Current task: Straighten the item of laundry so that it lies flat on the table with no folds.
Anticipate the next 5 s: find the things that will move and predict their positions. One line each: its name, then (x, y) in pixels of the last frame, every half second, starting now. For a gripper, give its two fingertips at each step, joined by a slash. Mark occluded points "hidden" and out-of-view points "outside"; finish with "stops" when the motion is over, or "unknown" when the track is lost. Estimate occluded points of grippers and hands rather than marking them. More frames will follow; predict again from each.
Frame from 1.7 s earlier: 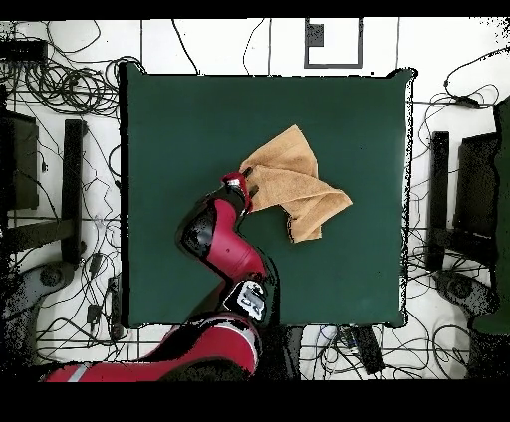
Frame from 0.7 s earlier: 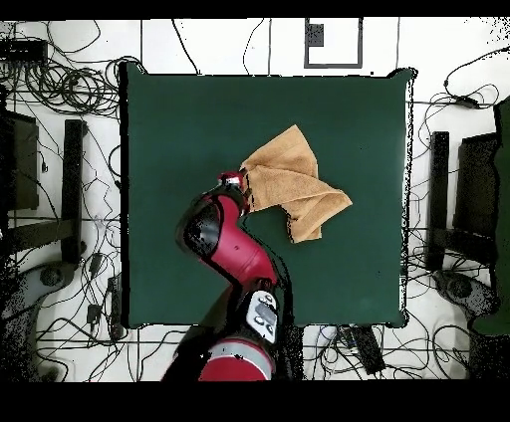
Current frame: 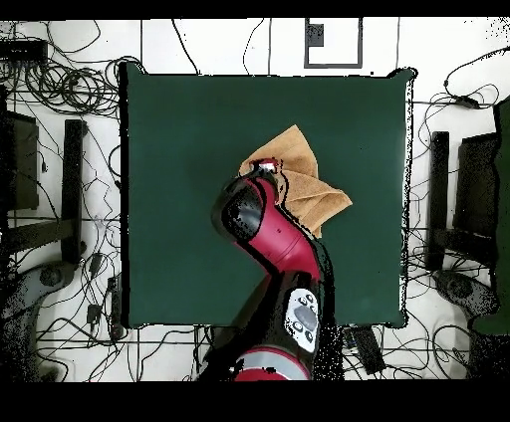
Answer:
gripper: (289, 158)/(291, 174) (300, 157)/(302, 173) (299, 164)/(302, 179) (297, 174)/(301, 189) (299, 179)/(302, 194) (298, 178)/(301, 192) (297, 179)/(301, 193) stops

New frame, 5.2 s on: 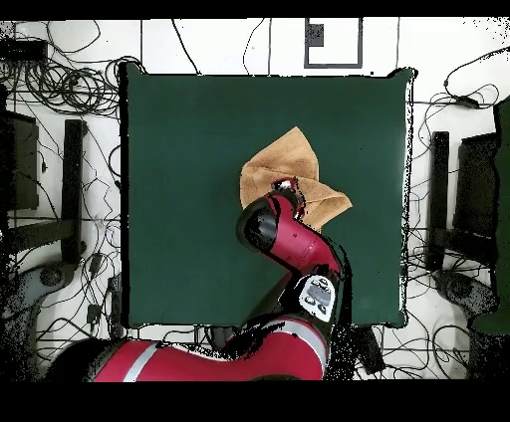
gripper: (300, 181)/(305, 196) (303, 191)/(303, 191) (304, 191)/(304, 191) (304, 184)/(308, 199) (304, 186)/(309, 200) (308, 189)/(313, 203) (310, 193)/(312, 201) (313, 198)/(313, 198) (310, 198)/(310, 198) (310, 201)/(310, 201) (309, 204)/(309, 204)

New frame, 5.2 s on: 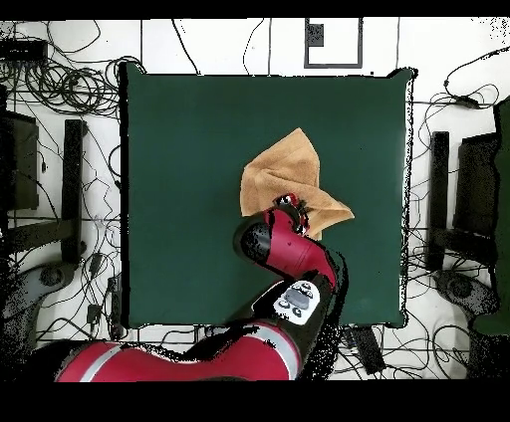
gripper: (308, 206)/(308, 206) (305, 208)/(305, 208) (304, 209)/(304, 209) (303, 210)/(303, 210) (302, 211)/(302, 211) (301, 210)/(301, 210) (298, 211)/(298, 211) (296, 212)/(296, 212) (293, 211)/(293, 211) stops

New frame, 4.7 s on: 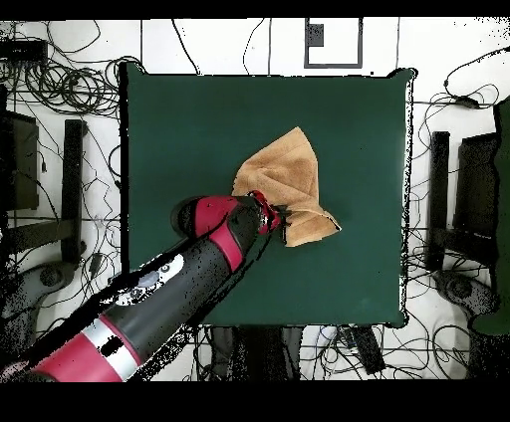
orange towel: (284, 188) (285, 188) (286, 188) (285, 187) (282, 187) (281, 186) (280, 186) (279, 185) (277, 185) stops
gripper: (291, 210)/(291, 210) (291, 209)/(291, 209) (294, 207)/(294, 207) (291, 209)/(291, 209) (283, 209)/(283, 209) (280, 209)/(280, 209) (277, 207)/(277, 207) (270, 207)/(270, 207) (264, 207)/(264, 207) (259, 206)/(259, 206) (258, 207)/(258, 207)

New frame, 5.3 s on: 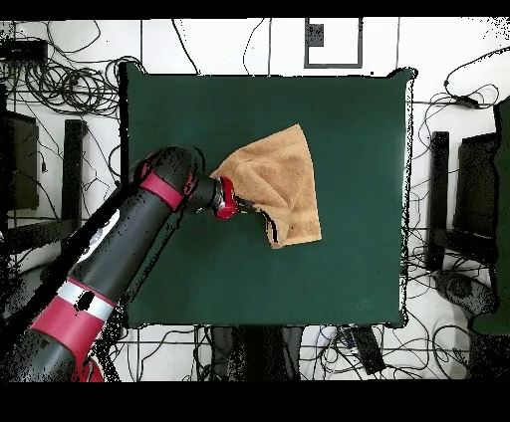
orange towel: (274, 184) (272, 184) (270, 184) (270, 184) (268, 185) (268, 185) (267, 186) (266, 185) (262, 184) (254, 183) (253, 183)
gripper: (258, 207)/(258, 207) (253, 209)/(253, 209) (250, 209)/(250, 209) (249, 209)/(249, 209) (245, 205)/(245, 205) (244, 199)/(244, 199) (242, 192)/(242, 192) (238, 188)/(238, 188) (230, 189)/(230, 189) (212, 193)/(212, 193) (213, 188)/(213, 188)

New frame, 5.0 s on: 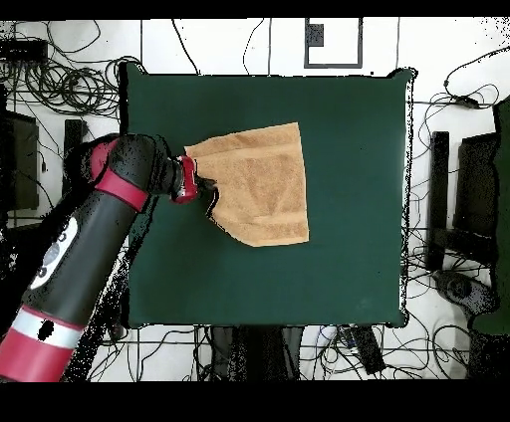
orange towel: (253, 183) (265, 183) (268, 182) stops
gripper: (215, 187)/(215, 187) (258, 182)/(258, 182) (293, 182)/(296, 199) (285, 183)/(289, 200) (319, 177)/(324, 195) (423, 202)/(428, 222) (466, 244)/(468, 265) (450, 238)/(453, 258) (430, 222)/(432, 241) (415, 216)/(417, 234) (395, 209)/(397, 226)

